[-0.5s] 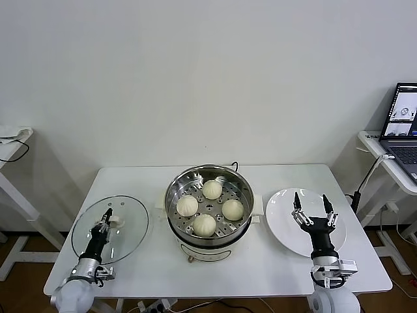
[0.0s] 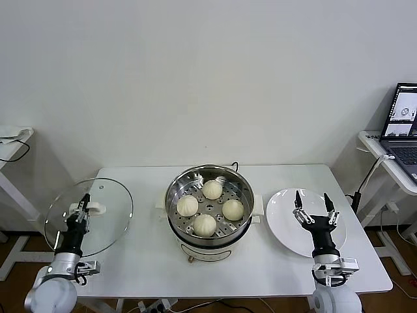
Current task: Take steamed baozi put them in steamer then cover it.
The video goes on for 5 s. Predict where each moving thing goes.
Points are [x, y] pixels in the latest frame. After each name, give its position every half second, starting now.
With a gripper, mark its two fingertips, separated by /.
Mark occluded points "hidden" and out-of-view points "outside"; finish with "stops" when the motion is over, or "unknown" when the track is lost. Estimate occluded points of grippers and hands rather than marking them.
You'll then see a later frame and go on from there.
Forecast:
glass lid with white handle: [89, 217] [123, 207] [158, 198] [192, 193] [206, 194] [209, 196] [209, 198] stops
robot's left gripper: [92, 191]/[93, 193] [108, 172]/[110, 174] [157, 164]/[157, 167] [195, 163]/[195, 166] [211, 164]/[211, 167] [214, 167]/[214, 170] [214, 169]/[214, 172] [214, 170]/[215, 173] [215, 171]/[215, 174] [215, 170]/[215, 176] [208, 170]/[210, 187]
robot's right gripper: [339, 192]/[311, 188] [340, 195]/[313, 190] [342, 197]/[314, 192] [342, 199]/[314, 194] [337, 200]/[310, 195] [336, 200]/[309, 195] [335, 199]/[307, 195] [333, 198]/[305, 194] [331, 198]/[303, 194] stops

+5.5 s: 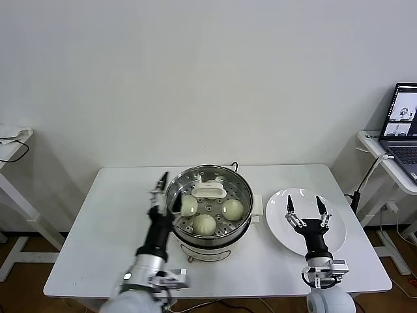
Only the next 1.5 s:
robot's left gripper: [175, 171]/[188, 190] [120, 183]/[151, 195] [101, 193]/[135, 200] [98, 196]/[132, 201]
robot's right gripper: [331, 195]/[303, 192] [334, 191]/[305, 188] [337, 191]/[308, 188] [340, 192]/[310, 189]

